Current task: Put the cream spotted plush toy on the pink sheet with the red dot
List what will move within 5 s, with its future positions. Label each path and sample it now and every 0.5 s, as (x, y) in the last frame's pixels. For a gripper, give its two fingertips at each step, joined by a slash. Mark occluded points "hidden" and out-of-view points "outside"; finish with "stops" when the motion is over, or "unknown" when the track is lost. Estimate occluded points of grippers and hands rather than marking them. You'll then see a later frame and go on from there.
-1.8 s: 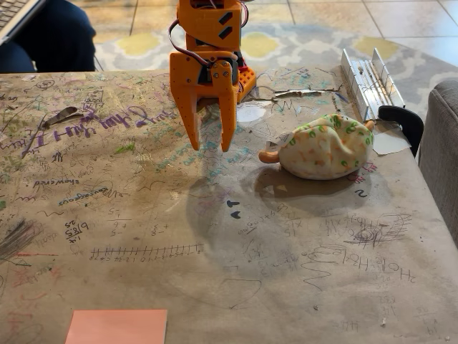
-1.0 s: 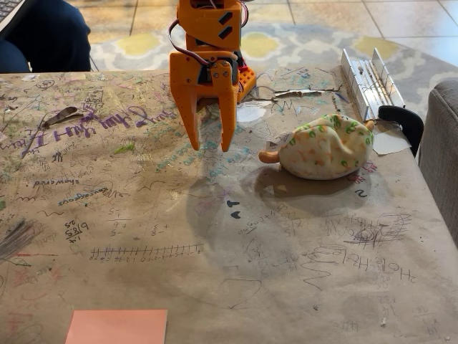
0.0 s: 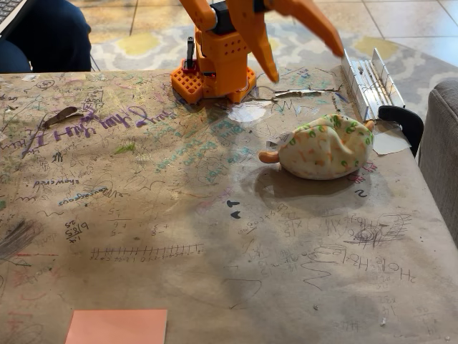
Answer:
cream spotted plush toy: (323, 148) (323, 148) (311, 144) (303, 142) hidden hidden hidden hidden hidden hidden hidden
orange robot gripper: (276, 82)/(341, 56) (265, 140)/(348, 153) (276, 140)/(322, 153) (282, 140)/(306, 153) outside outside outside outside outside outside outside

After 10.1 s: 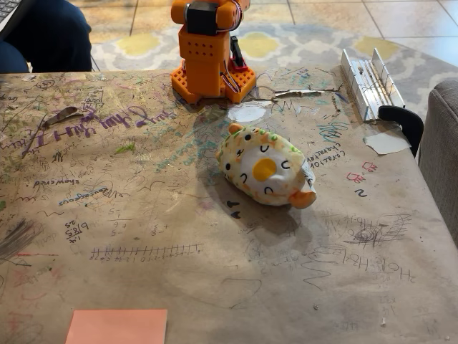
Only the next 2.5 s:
orange robot gripper: outside (158, 65)/(184, 24) (135, 101)/(155, 63) outside outside outside

